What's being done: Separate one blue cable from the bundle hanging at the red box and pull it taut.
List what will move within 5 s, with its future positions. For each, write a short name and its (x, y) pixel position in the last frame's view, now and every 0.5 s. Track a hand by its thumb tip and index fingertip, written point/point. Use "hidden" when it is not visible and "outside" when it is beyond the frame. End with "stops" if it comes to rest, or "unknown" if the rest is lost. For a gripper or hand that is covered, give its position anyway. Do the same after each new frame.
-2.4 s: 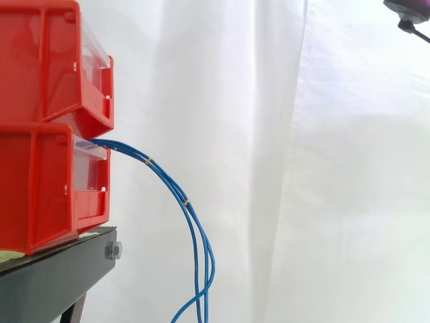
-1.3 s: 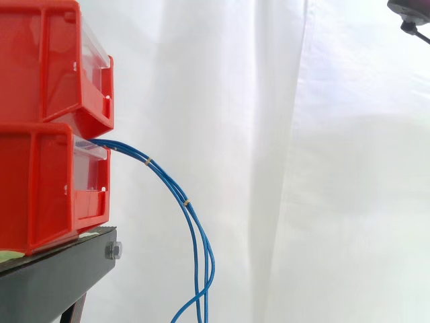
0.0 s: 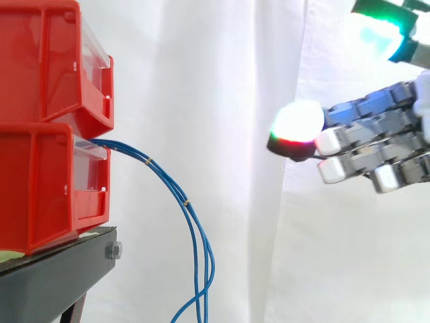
blue cable: (183, 207) (183, 207) (183, 207) (183, 207) (185, 206) (187, 205) (201, 199) (219, 193) (237, 184) (247, 177) (246, 176)
blue cable: (188, 205) (188, 205) (188, 205) (188, 205) (190, 205) (192, 205) (204, 200) (222, 194) (240, 185) (250, 177) (249, 176)
blue cable with yellow band: (194, 214) (194, 214) (194, 214) (194, 214) (196, 213) (197, 213) (206, 201) (219, 190) (233, 178) (243, 169) (243, 169)
five-fingered robot hand: (360, 44)/(289, 114) (313, 79)/(244, 140) (268, 113)/(199, 168) (227, 147)/(155, 199) (219, 149)/(141, 203) (211, 152)/(128, 206) (217, 152)/(136, 193) (226, 147)/(155, 179) (228, 146)/(175, 163) (228, 141)/(188, 150) (226, 136)/(191, 150)

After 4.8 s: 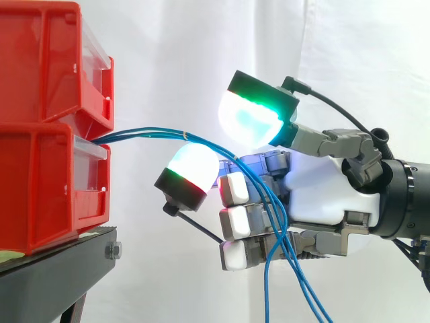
blue cable: (249, 176) (242, 175) (243, 174) (251, 170) (258, 165) (266, 160) (274, 142) (275, 137) (273, 136) (271, 135) (277, 132)
blue cable: (252, 176) (245, 176) (247, 175) (254, 170) (260, 165) (267, 159) (269, 138) (270, 132) (272, 132) (275, 130) (275, 125)
blue cable with yellow band: (246, 168) (240, 170) (242, 168) (247, 164) (251, 159) (256, 154) (261, 134) (261, 128) (262, 127) (263, 125) (264, 120)
five-fingered robot hand: (229, 130)/(191, 149) (222, 145)/(190, 151) (229, 134)/(191, 151) (230, 129)/(195, 149) (230, 125)/(199, 147) (230, 120)/(202, 145) (234, 112)/(213, 126) (234, 105)/(215, 121) (240, 107)/(219, 119) (247, 108)/(225, 116) (238, 85)/(228, 113)

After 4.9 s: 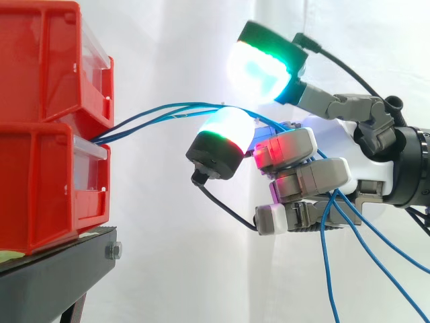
blue cable: (279, 133) (269, 128) (271, 128) (273, 128) (275, 129) (275, 132) (269, 132) (277, 135) (279, 138) (281, 140) (279, 143)
blue cable: (275, 124) (275, 129) (276, 128) (277, 127) (278, 127) (277, 130) (278, 134) (281, 133) (283, 133) (285, 133) (283, 129)
blue cable with yellow band: (265, 119) (263, 121) (264, 121) (265, 120) (266, 120) (264, 122) (261, 124) (264, 124) (266, 125) (271, 129) (277, 133)
five-fingered robot hand: (238, 81)/(228, 112) (239, 102)/(228, 113) (246, 102)/(229, 113) (254, 102)/(229, 112) (257, 98)/(230, 112) (241, 85)/(229, 116) (241, 106)/(228, 118) (246, 102)/(229, 118) (240, 105)/(230, 120) (246, 110)/(230, 122) (257, 87)/(226, 124)

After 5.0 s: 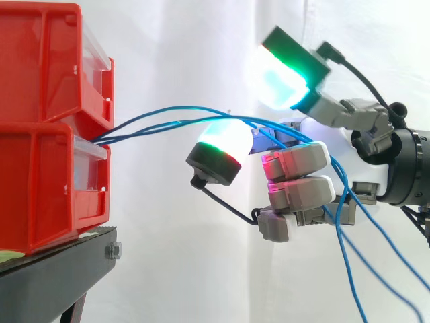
blue cable: (279, 143) (278, 143) (277, 143) (274, 144) (277, 143) (275, 144) (275, 144) (275, 143) (275, 136) (275, 125) (278, 118)
blue cable: (283, 129) (286, 124) (288, 127) (285, 126) (284, 124) (284, 125) (284, 123) (284, 122) (285, 113) (280, 117) (276, 133)
blue cable with yellow band: (277, 133) (277, 137) (275, 131) (274, 139) (272, 132) (272, 134) (272, 133) (272, 137) (272, 132) (271, 119) (277, 111)
five-fingered robot hand: (257, 87)/(226, 124) (233, 113)/(224, 126) (238, 92)/(225, 124) (234, 113)/(221, 126) (237, 104)/(223, 126) (233, 106)/(222, 127) (239, 92)/(221, 127) (234, 109)/(222, 127) (235, 108)/(224, 118) (239, 96)/(226, 109) (238, 89)/(228, 106)

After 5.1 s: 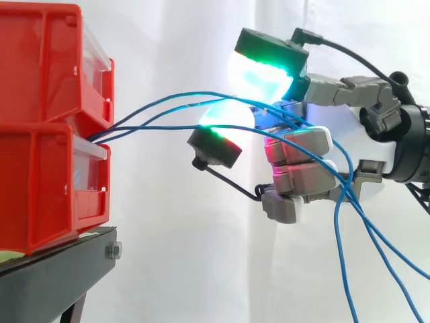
blue cable: (278, 116) (270, 118) (267, 110) (266, 109) (265, 109) (265, 111) (265, 114) (266, 119) stops
blue cable: (275, 137) (259, 177) (234, 195) stops
blue cable with yellow band: (278, 110) (277, 113) (272, 113) (229, 142) (182, 186) (175, 186) (177, 186) (173, 188) (173, 192) (181, 191) (181, 192)
five-fingered robot hand: (238, 87)/(228, 106) (249, 90)/(232, 104) (262, 89)/(232, 103) (260, 86)/(232, 103) (256, 90)/(232, 104) (245, 89)/(232, 106) (248, 98)/(232, 107) (253, 103)/(232, 110) (254, 89)/(236, 113) (248, 96)/(239, 113) (247, 80)/(239, 112)

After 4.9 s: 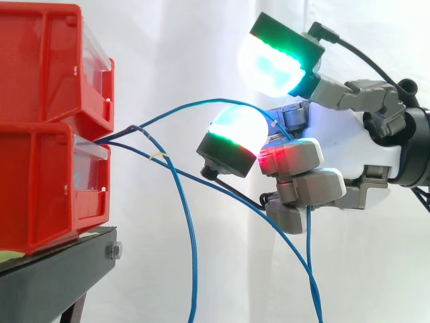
blue cable: (268, 117) (268, 116) (268, 117) (267, 117) (267, 117) (268, 111) (269, 106) (271, 103) (276, 117) (278, 120) (278, 123)
blue cable: (235, 196) (235, 196) (234, 197) (234, 196) (235, 196) (239, 192) (243, 191) (249, 194) (243, 205) (241, 207) (239, 209)
blue cable with yellow band: (181, 192) (180, 192) (176, 192) (175, 192) (178, 192) (191, 190) (201, 187) (208, 183) (175, 203) (177, 205) (179, 205)
five-fingered robot hand: (248, 76)/(239, 112) (245, 97)/(239, 112) (247, 98)/(238, 112) (246, 98)/(236, 112) (245, 96)/(234, 110) (245, 89)/(233, 101) (245, 83)/(234, 93) (245, 77)/(238, 87) (253, 93)/(245, 100) (254, 96)/(247, 104) (253, 100)/(247, 108)

